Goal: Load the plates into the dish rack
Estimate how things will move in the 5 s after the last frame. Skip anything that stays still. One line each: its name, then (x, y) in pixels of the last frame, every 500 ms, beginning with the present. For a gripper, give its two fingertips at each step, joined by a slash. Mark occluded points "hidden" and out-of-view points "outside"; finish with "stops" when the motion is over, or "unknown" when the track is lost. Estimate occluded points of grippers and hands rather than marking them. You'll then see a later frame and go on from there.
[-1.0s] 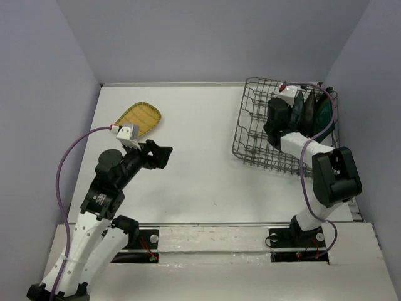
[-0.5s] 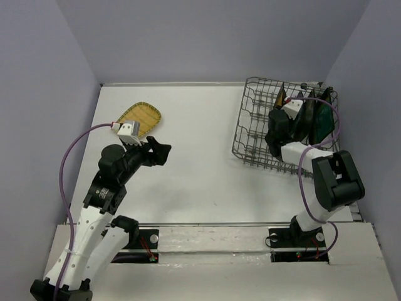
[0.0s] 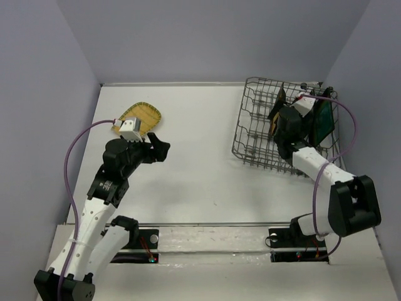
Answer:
yellow woven bamboo plate: (138, 122) (138, 122) (138, 122) (138, 122) (139, 120) (146, 113) (187, 111) (208, 140) (222, 157) (218, 155) (219, 126)
robot's left gripper: (151, 143)/(169, 144) (148, 138)/(165, 135) (123, 136)/(137, 123) (116, 146)/(124, 131) (124, 134)/(127, 128) (128, 116)/(128, 116) (166, 102)/(166, 102) (193, 128)/(193, 128) (209, 140)/(209, 141) (208, 136)/(208, 136) (174, 120)/(193, 129)
robot's right gripper: (280, 107)/(298, 116) (275, 104)/(293, 113) (267, 120)/(282, 125) (261, 125)/(276, 130) (257, 127)/(271, 131) (258, 123)/(273, 125) (245, 119)/(246, 118) (232, 120)/(239, 108) (215, 142)/(219, 126) (218, 141)/(218, 140) (224, 119)/(225, 118)

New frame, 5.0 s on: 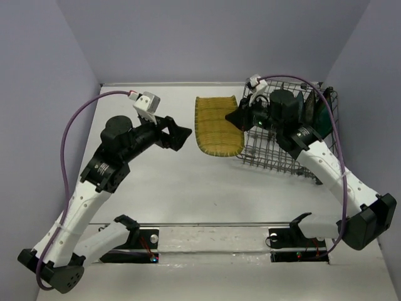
yellow woven bamboo plate: (219, 126) (254, 91) (265, 98) (268, 100) (258, 89) (261, 96) (267, 104) (266, 107) (263, 110) stops
robot's left gripper: (171, 121)/(191, 130) (164, 142)/(184, 149) (167, 142)/(186, 149) (168, 143)/(187, 151) (168, 143)/(187, 150) (168, 143)/(187, 150) (168, 143)/(187, 150) (169, 143)/(188, 150) (169, 143)/(188, 150) (168, 143)/(187, 149) (162, 140)/(183, 145)
robot's right gripper: (226, 115)/(227, 115) (266, 89)/(267, 89) (271, 88)/(272, 88) (272, 95)/(273, 95) (264, 87)/(265, 87) (268, 94)/(269, 95) (269, 100)/(270, 101) (271, 105)/(272, 105) (265, 109)/(274, 113) (261, 99)/(281, 108) (269, 96)/(291, 105)

